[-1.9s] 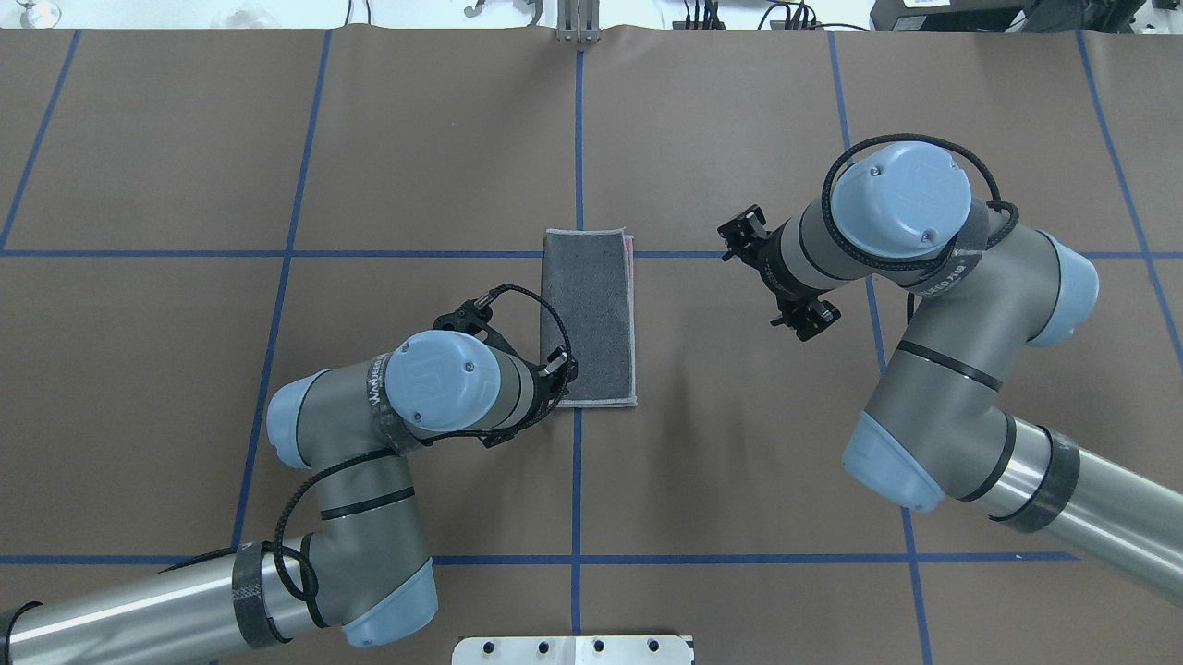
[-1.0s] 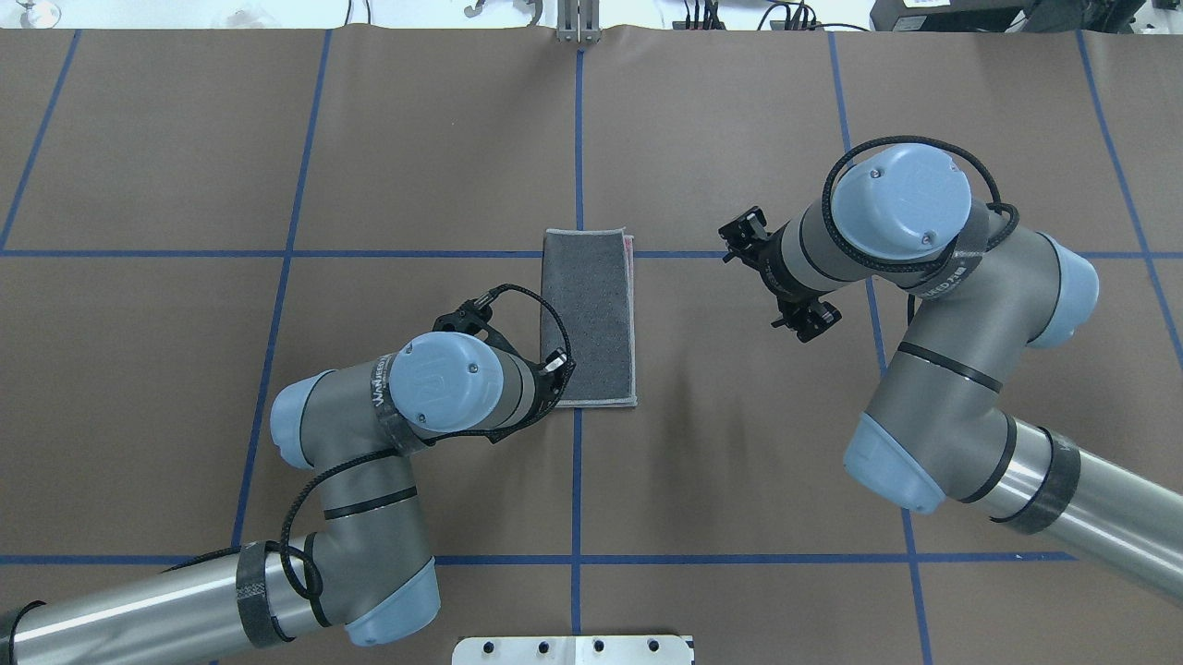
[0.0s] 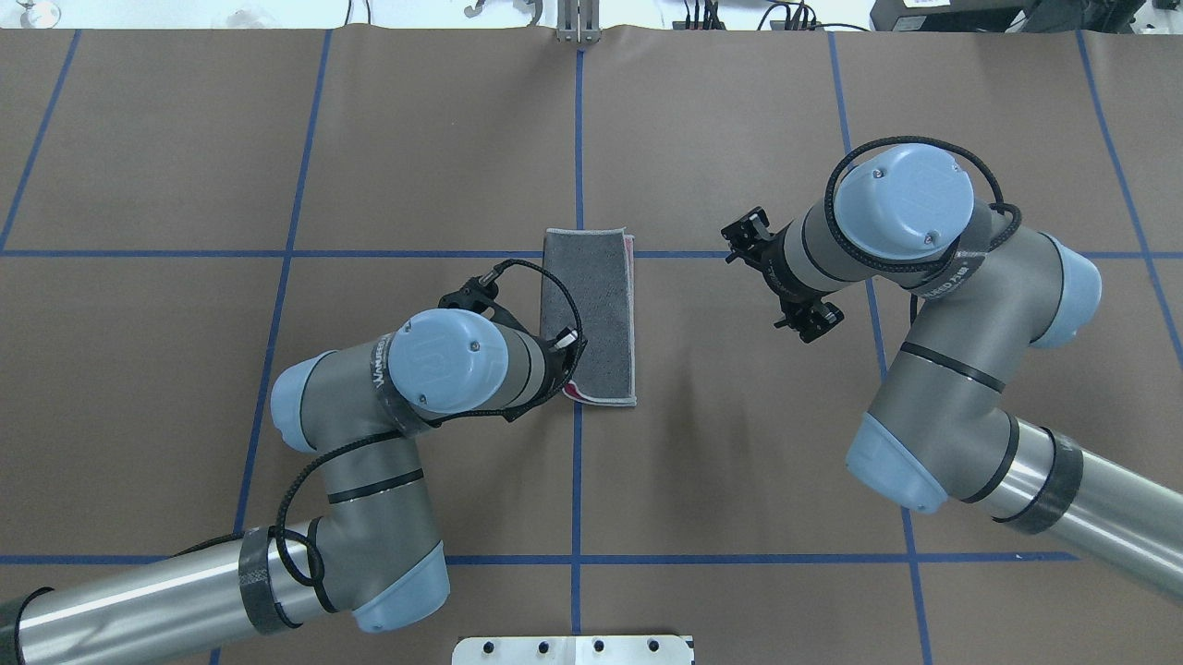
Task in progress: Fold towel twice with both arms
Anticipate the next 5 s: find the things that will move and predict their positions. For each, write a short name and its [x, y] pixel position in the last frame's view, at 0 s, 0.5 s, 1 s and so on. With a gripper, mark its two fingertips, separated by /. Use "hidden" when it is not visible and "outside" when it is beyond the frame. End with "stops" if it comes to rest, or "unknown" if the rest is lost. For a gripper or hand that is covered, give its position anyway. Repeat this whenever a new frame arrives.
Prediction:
gray and pink towel: [590, 316] [591, 289] [595, 274] [598, 262] [599, 257] [598, 257] [597, 257] [595, 258] [592, 261] [586, 263] [576, 264]
robot's left gripper: [563, 339]/[563, 339] [572, 258]/[572, 258] [600, 222]/[601, 221] [612, 206]/[613, 206] [606, 198]/[606, 197] [594, 190]/[595, 188] [565, 192]/[595, 141] [561, 196]/[595, 139] [567, 223]/[600, 171] [552, 269]/[586, 220] [546, 253]/[581, 200]
robot's right gripper: [737, 262]/[782, 321] [740, 262]/[785, 321] [746, 256]/[790, 315] [752, 257]/[797, 315] [754, 258]/[799, 316] [754, 258]/[800, 316] [752, 258]/[798, 316] [741, 252]/[786, 310] [708, 233]/[748, 290] stops

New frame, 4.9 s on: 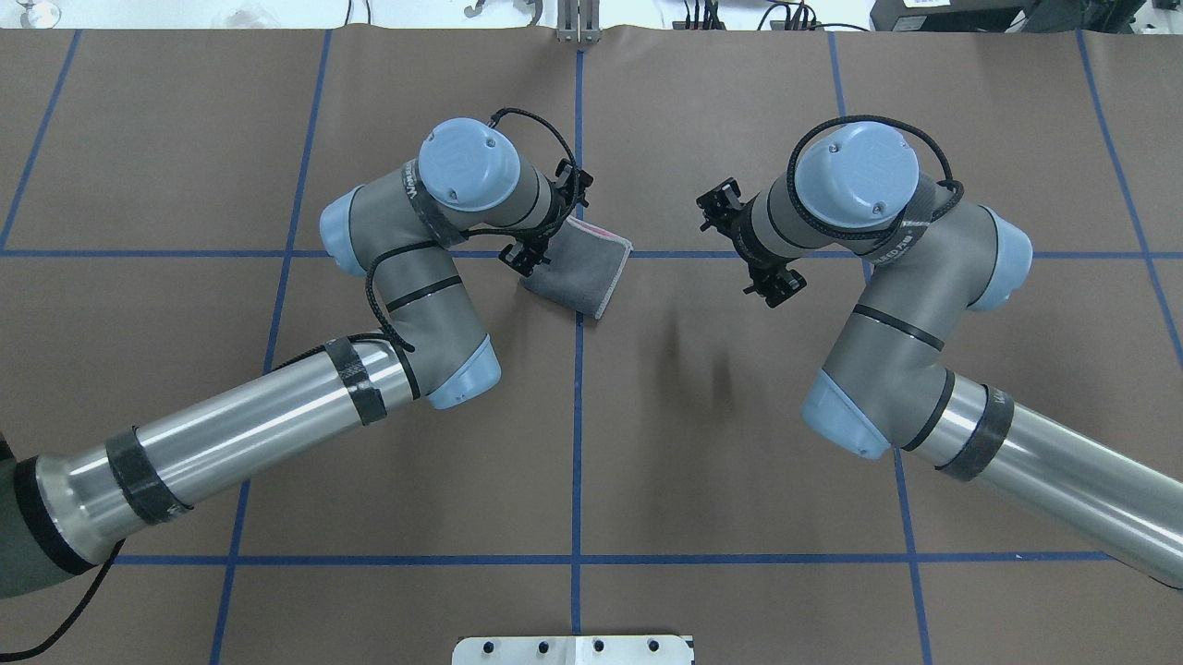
robot's left gripper: [546, 258]/[581, 207] [539, 254]/[574, 201] [525, 266]/[559, 215] [519, 258]/[554, 206] [454, 230]/[496, 177] [262, 244]/[327, 218] [30, 254]/[104, 266] outside outside outside outside
robot's right gripper: [711, 230]/[751, 287] [712, 229]/[752, 286] [716, 227]/[755, 284] [718, 225]/[757, 282] [748, 190]/[790, 246] [825, 169]/[881, 214] [996, 209]/[1066, 232] outside outside outside outside

